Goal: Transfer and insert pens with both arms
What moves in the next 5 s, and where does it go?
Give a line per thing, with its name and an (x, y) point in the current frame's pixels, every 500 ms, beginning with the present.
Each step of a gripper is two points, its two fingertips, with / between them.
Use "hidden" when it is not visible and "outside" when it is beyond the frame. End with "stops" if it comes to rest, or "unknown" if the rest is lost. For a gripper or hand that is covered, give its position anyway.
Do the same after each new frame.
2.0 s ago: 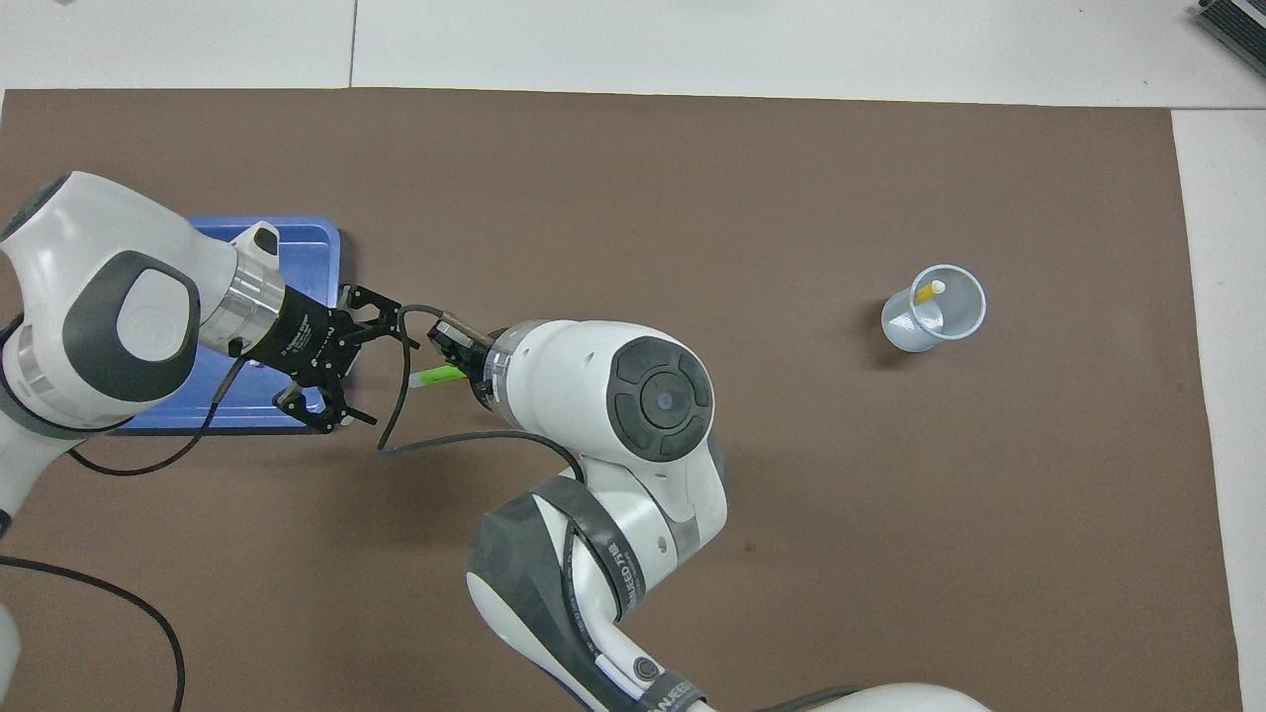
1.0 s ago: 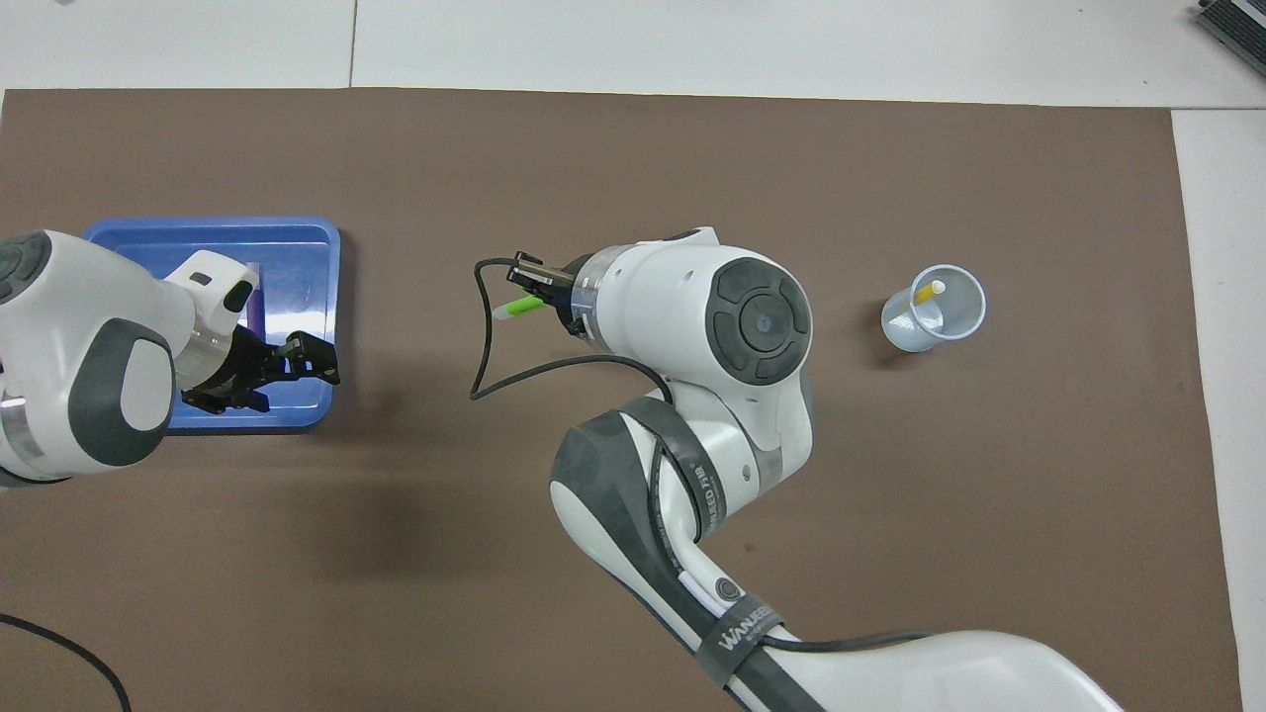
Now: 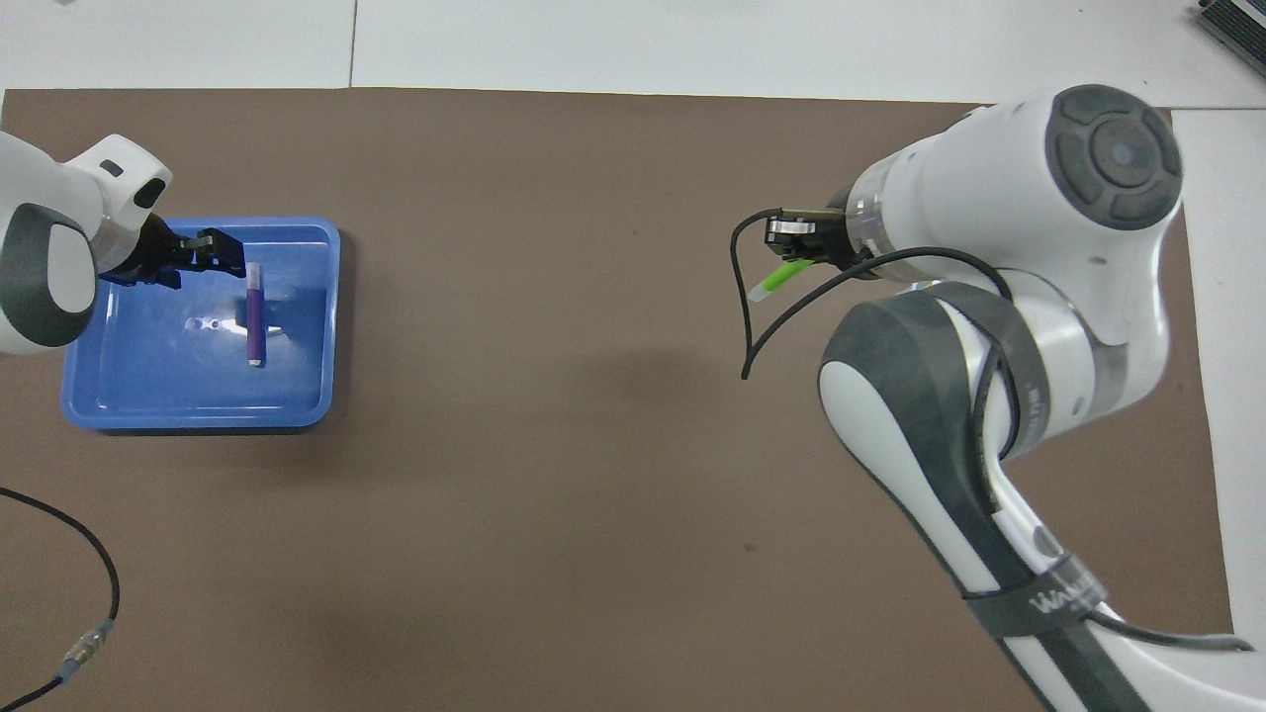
green pen: (791, 269) (957, 249) (988, 246) (992, 264) (989, 282) (970, 291) (936, 302) (930, 309) hidden hidden (930, 299)
purple pen: (255, 316) (255, 316) (255, 316) (251, 324) (254, 333) (289, 346) (362, 368) (432, 388) (464, 385) (481, 383) (493, 382)
yellow pen: hidden (924, 295) (924, 295) (924, 295) (924, 295) (924, 295) (925, 303) (944, 324) hidden hidden (953, 305)
robot's left gripper: (235, 267)/(173, 278) (255, 282)/(204, 291) (262, 295)/(215, 303) (246, 304)/(234, 306) (255, 314)/(243, 318) (294, 332)/(283, 339) (368, 356)/(358, 366) (456, 388)/(446, 400) (473, 374)/(466, 387) (478, 376)/(470, 388) (489, 378)/(482, 391)
robot's right gripper: (804, 253)/(787, 251) (976, 228)/(959, 229) (1011, 220)/(994, 224) (1012, 240)/(996, 243) (1009, 259)/(994, 262) (1009, 261)/(990, 265) (1045, 253)/(967, 269) (1022, 256)/(938, 266) (871, 294)/(790, 273) (752, 302)/(689, 246) (654, 322)/(598, 258)

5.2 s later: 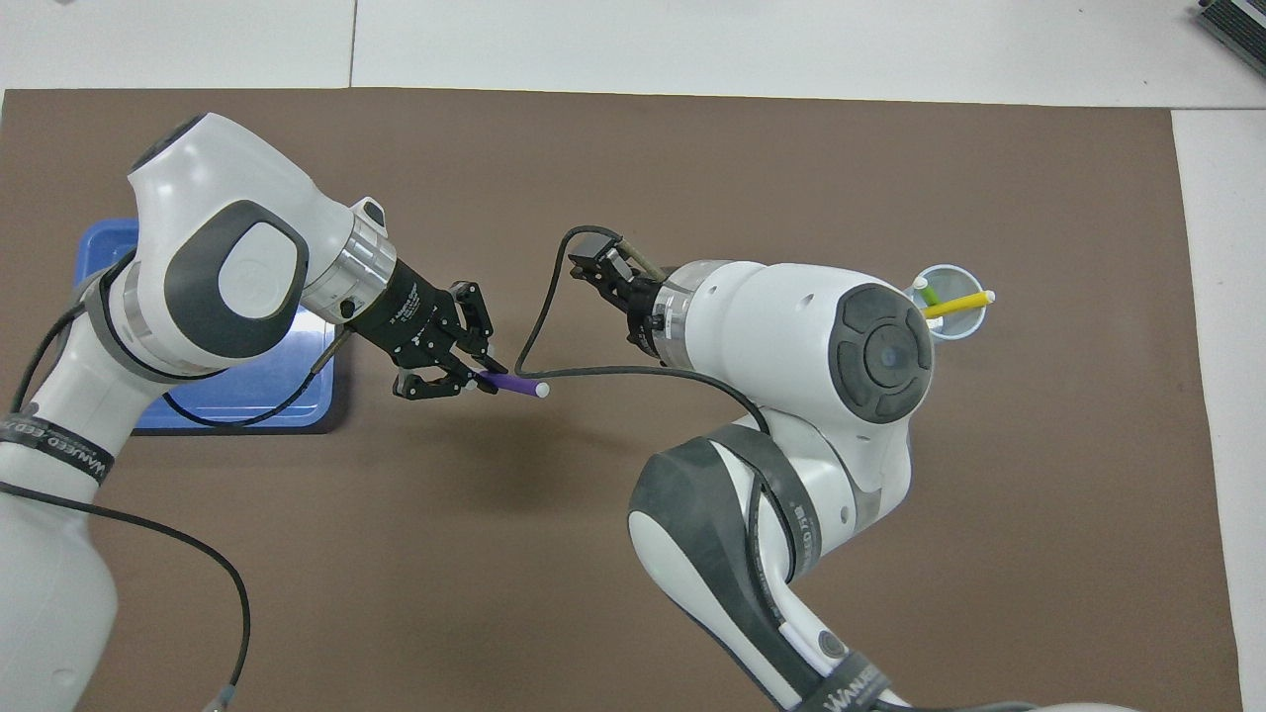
purple pen: (498, 382) (506, 374) (507, 369) (512, 366) (516, 361) (516, 358) (517, 348) (536, 336) (583, 324) (686, 316) (846, 298)
robot's left gripper: (498, 372)/(491, 385) (503, 364)/(497, 378) (503, 360)/(496, 373) (502, 359)/(496, 372) (495, 348)/(490, 362) (496, 348)/(490, 362) (505, 343)/(488, 383) (504, 329)/(472, 399) (446, 351)/(389, 405) (367, 354)/(293, 366) (311, 315)/(230, 315)
robot's right gripper: (630, 331)/(578, 271) (584, 357)/(539, 299) (556, 368)/(518, 306) (534, 379)/(501, 324) (524, 365)/(514, 348) (523, 363)/(514, 348) (526, 352)/(516, 337) (566, 329)/(555, 314) (591, 318)/(579, 304) (711, 305)/(695, 296) (873, 272)/(854, 270)

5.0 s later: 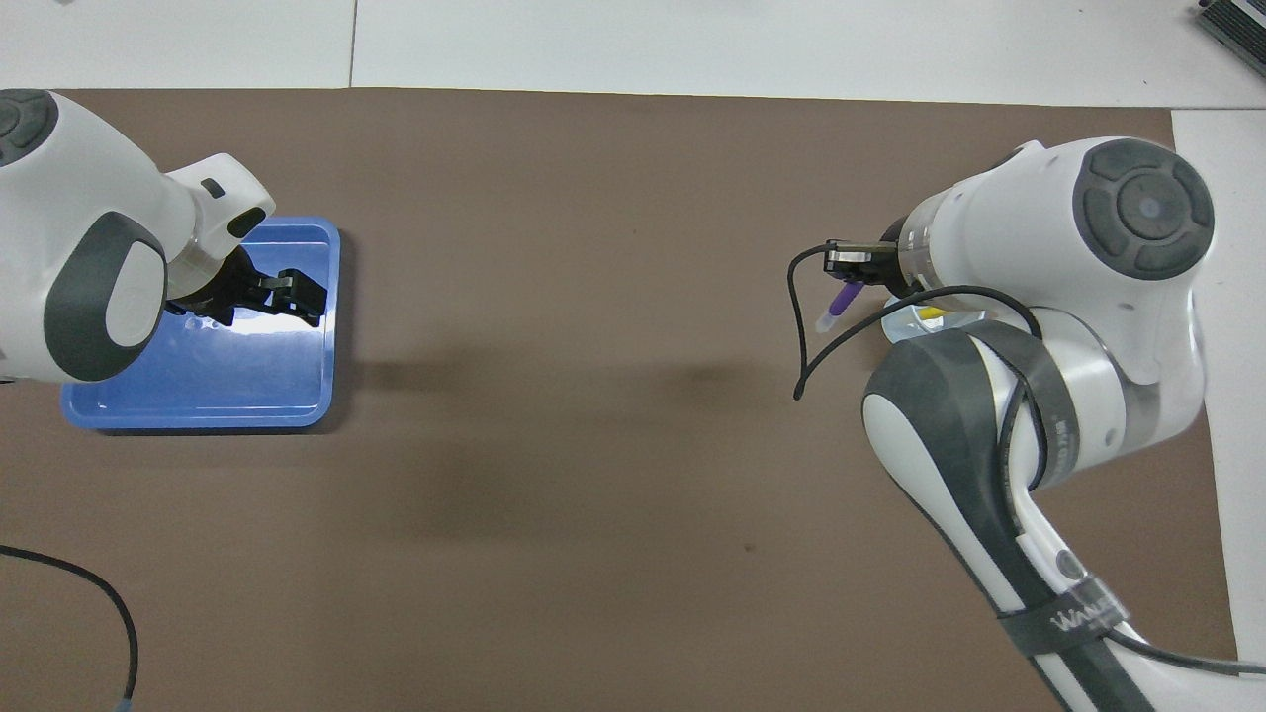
purple pen: (845, 299) (939, 287) (977, 294) (975, 301) (973, 305) (948, 305) (924, 305) stops
robot's left gripper: (311, 316)/(231, 316) (286, 274)/(200, 275) (207, 284)/(100, 284) (152, 307)/(30, 306) (160, 306)/(43, 307) stops
robot's right gripper: (872, 273)/(853, 271) (965, 252)/(945, 255) (1000, 264)/(980, 267) (994, 275)/(975, 278) (994, 277)/(974, 280) (1006, 276)/(960, 283) (1011, 275)/(956, 284) (1011, 274)/(954, 283) (1022, 280)/(958, 288) (1049, 293)/(958, 293) (1073, 330)/(976, 329)

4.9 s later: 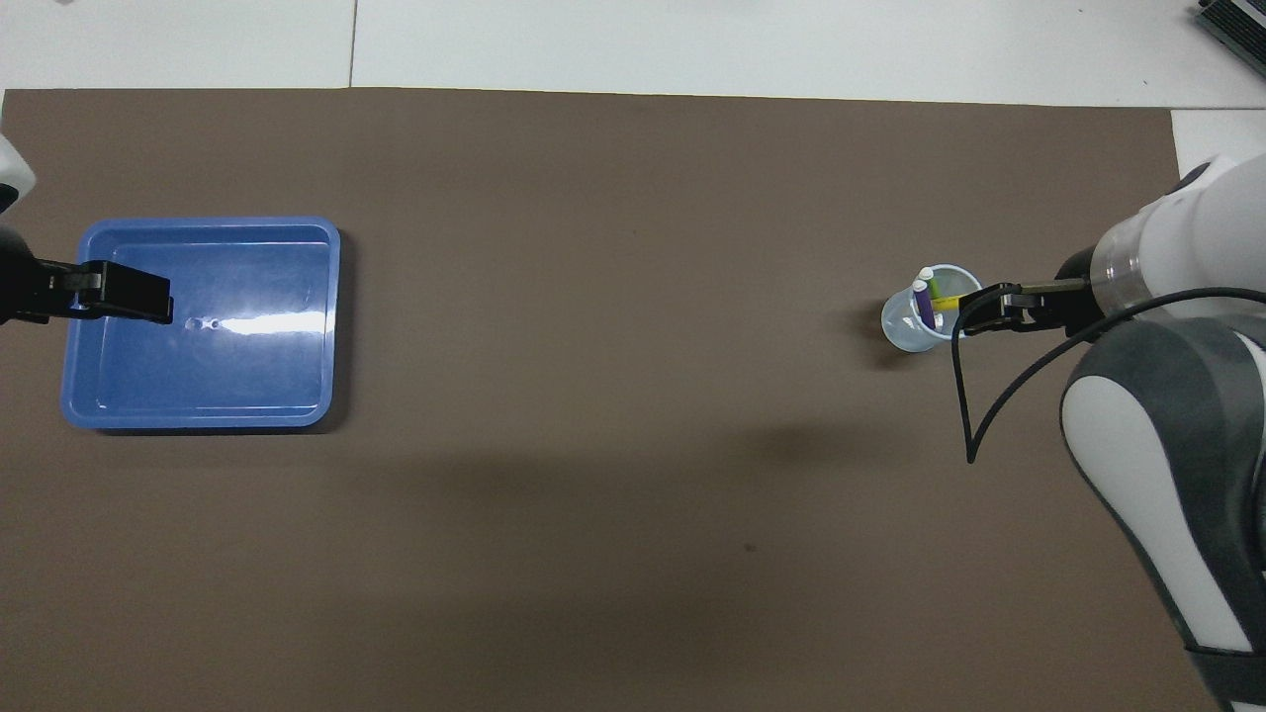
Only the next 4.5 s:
robot's right gripper: (1066, 325)/(971, 324) (1090, 337)/(987, 337) (1122, 337)/(1015, 334) (1150, 339)/(1037, 337) (1159, 340)/(1045, 338) stops

